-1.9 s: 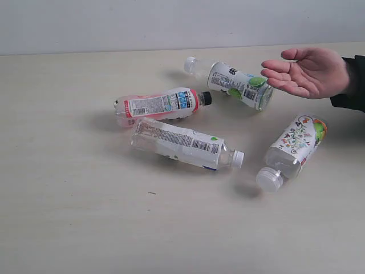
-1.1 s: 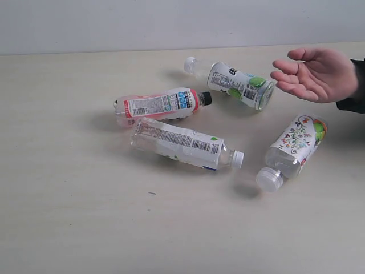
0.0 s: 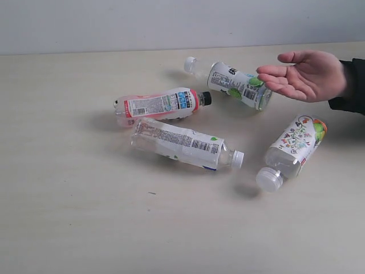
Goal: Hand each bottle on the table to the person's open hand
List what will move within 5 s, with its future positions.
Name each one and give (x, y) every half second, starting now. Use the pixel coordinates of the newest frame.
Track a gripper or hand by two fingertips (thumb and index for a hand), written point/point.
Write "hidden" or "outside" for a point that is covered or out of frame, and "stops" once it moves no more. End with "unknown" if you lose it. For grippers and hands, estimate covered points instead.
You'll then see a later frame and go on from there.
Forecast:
clear bottle with white barcode label: (186, 145) (186, 145) (186, 145) (186, 145) (186, 145) (186, 145) (186, 145) (186, 145) (186, 145) (189, 141) (206, 117)
person's hand: (278, 57)/(257, 70) (281, 56)/(261, 69) (282, 55)/(260, 68) (278, 65)/(254, 77) (281, 65)/(257, 74) (281, 68)/(258, 78) (280, 68)/(257, 80) (274, 73)/(250, 86) (271, 77)/(246, 89) (270, 76)/(247, 88) (271, 74)/(249, 85)
robot's left gripper: outside outside (59, 111)/(59, 111) (114, 127)/(114, 127) (162, 89)/(151, 122) (199, 111)/(180, 154) (204, 127)/(186, 168) (196, 133)/(181, 171) (196, 135)/(182, 167) (193, 133)/(182, 166) (181, 94)/(187, 132)

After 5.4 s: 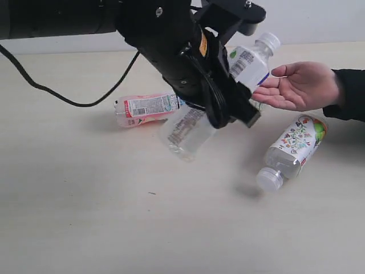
clear bottle with white barcode label: (219, 98) (302, 46) (327, 41) (305, 68) (291, 84) (290, 85) (291, 81) (298, 76) (302, 76) hidden hidden
person's hand: (271, 72)/(251, 83) (271, 76)/(248, 85) (271, 77)/(248, 86) (274, 78)/(248, 90) (277, 79)/(249, 94) (279, 78)/(248, 95) (281, 74)/(249, 93) (283, 68)/(254, 84) (288, 59)/(258, 77) outside outside
robot's left gripper: (209, 90)/(241, 120) (296, 39)/(359, 22) (330, 50)/outside (298, 90)/(337, 66) (293, 104)/(328, 80) (294, 102)/(331, 78) (291, 104)/(339, 76) (291, 87)/(346, 59) (256, 68)/(314, 65) (156, 60)/(157, 61) (94, 74)/(95, 74)

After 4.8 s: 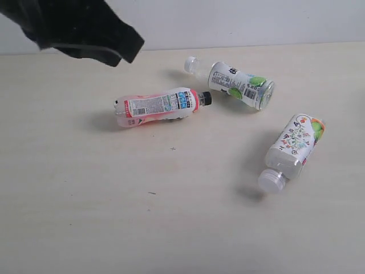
pink bottle with black cap: (161, 107) (161, 107) (161, 107) (161, 107) (161, 107) (161, 107) (161, 107) (161, 107) (156, 110) (176, 89) (214, 67)
person's hand: outside (319, 29)/(315, 25) (282, 58)/(262, 56) (272, 65)/(247, 70) (275, 65)/(250, 71) (274, 66)/(249, 72) (273, 67)/(249, 72) (272, 68)/(249, 71) (273, 66)/(251, 69) (273, 66)/(251, 70) (273, 69)/(250, 74)
robot's left gripper: (112, 55)/(112, 55) (89, 102)/(89, 102) (112, 100)/(112, 100) (126, 82)/(126, 83) (143, 81)/(143, 84) (145, 61)/(158, 99) (152, 86)/(164, 122) (153, 97)/(165, 132) (151, 112)/(158, 130) (137, 98)/(157, 108) (201, 85)/(232, 86)

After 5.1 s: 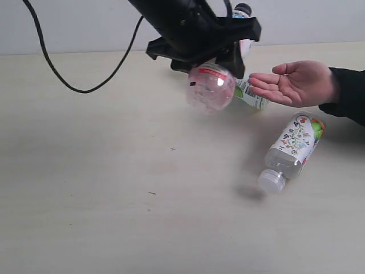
pink bottle with black cap: (221, 63) (298, 47) (297, 65) (287, 77) (291, 79) (299, 78) (306, 75) hidden hidden hidden hidden
person's hand: (273, 70)/(249, 75) (275, 71)/(251, 79) (279, 73)/(255, 84) (279, 76)/(256, 88) (282, 76)/(255, 91) (287, 71)/(256, 90) (291, 65)/(257, 86) outside outside outside outside
robot's left gripper: (218, 81)/(252, 80) (306, 60)/(352, 45) (311, 91)/(345, 72) (302, 103)/(333, 87) (300, 107)/(338, 89) (299, 105)/(351, 86) (304, 88)/(362, 69) (307, 71)/(354, 63) (297, 52)/(298, 52) (202, 79)/(202, 80) (185, 102)/(185, 102)

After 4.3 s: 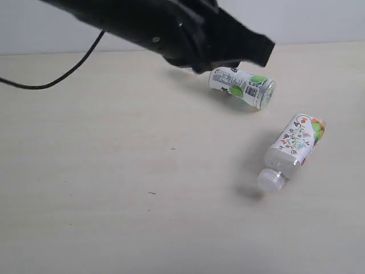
robot's left gripper: (247, 61)/(247, 62) (186, 100)/(186, 101) (186, 100)/(186, 100) (186, 100)/(186, 100) (183, 110)/(183, 110) (229, 108)/(230, 108) (270, 140)/(271, 140) (275, 111)/(325, 158) (285, 128)/(333, 174) (284, 139)/(331, 183) (281, 148)/(322, 189)

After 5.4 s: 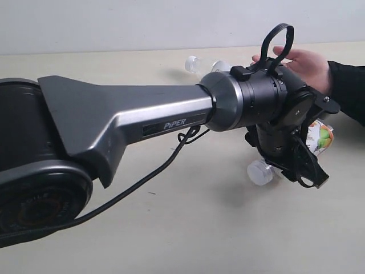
clear bottle with floral label: (293, 150) (315, 93) (337, 36) (324, 42) (310, 61) (300, 74) (294, 77) (295, 79) hidden hidden hidden
person's hand: (273, 50)/(253, 58) (276, 51)/(254, 59) (278, 52)/(256, 60) (281, 59)/(259, 69) (283, 66)/(260, 78) (285, 70)/(259, 84) (288, 71)/(256, 89) (290, 72)/(256, 90) outside outside outside
robot's left gripper: (280, 155)/(308, 183) (283, 107)/(323, 132) (350, 41)/outside (334, 63)/outside (323, 90)/(364, 72) (299, 98)/(341, 87) (289, 101)/(350, 85) (280, 97)/(345, 88) (258, 76)/(326, 82) (250, 53)/(253, 54) (168, 130)/(169, 130)

